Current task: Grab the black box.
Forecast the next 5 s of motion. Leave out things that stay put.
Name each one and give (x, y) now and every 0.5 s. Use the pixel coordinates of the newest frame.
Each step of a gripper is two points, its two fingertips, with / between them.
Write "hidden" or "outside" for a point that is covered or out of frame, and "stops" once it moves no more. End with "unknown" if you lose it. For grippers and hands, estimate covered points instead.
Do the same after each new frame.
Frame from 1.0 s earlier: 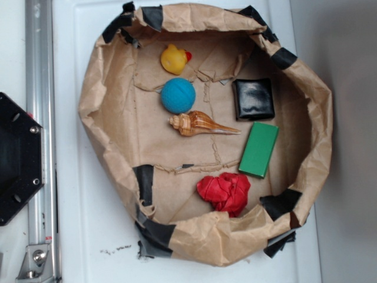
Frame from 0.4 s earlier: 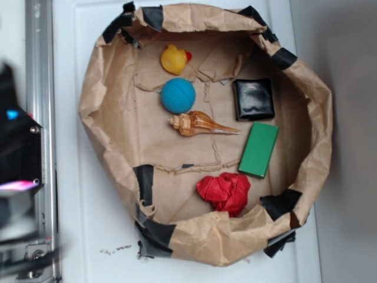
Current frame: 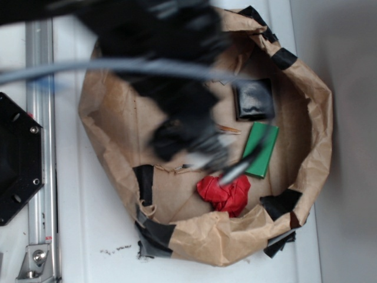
black box: (254, 99) (254, 99) (254, 99) (254, 99) (254, 99) (254, 99) (255, 100) (255, 100) (255, 100) (255, 102) (224, 117)
blue ball: hidden (178, 96) (178, 96) (178, 96) (178, 96) (177, 96) (173, 99) (182, 99) (184, 98) (184, 98) (164, 107)
brown spiral seashell: (199, 124) (199, 124) (199, 124) (199, 124) (199, 124) (199, 124) (199, 124) (203, 125) (204, 125) (204, 125) (188, 133)
green rectangular block: (259, 150) (259, 150) (259, 150) (259, 150) (259, 150) (259, 150) (259, 150) (259, 150) (259, 150) (258, 150) (255, 160)
black robot gripper: (162, 124)/(203, 100) (204, 102)/(245, 77) (206, 94)/(247, 77) (214, 90)/(258, 74) (222, 89)/(273, 84) (218, 91)/(271, 86) (197, 98)/(260, 93) (210, 101)/(272, 97) (229, 100)/(282, 98) (232, 105)/(279, 102) (201, 117)/(245, 112)

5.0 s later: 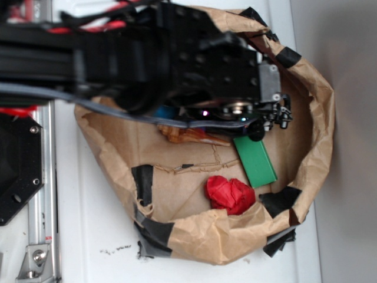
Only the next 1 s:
black box: (224, 117) (219, 116) (208, 121)
blue ball: (164, 107) (152, 106) (148, 106)
black robot gripper: (201, 117)/(245, 112) (199, 117)/(239, 104) (190, 123)/(228, 105)

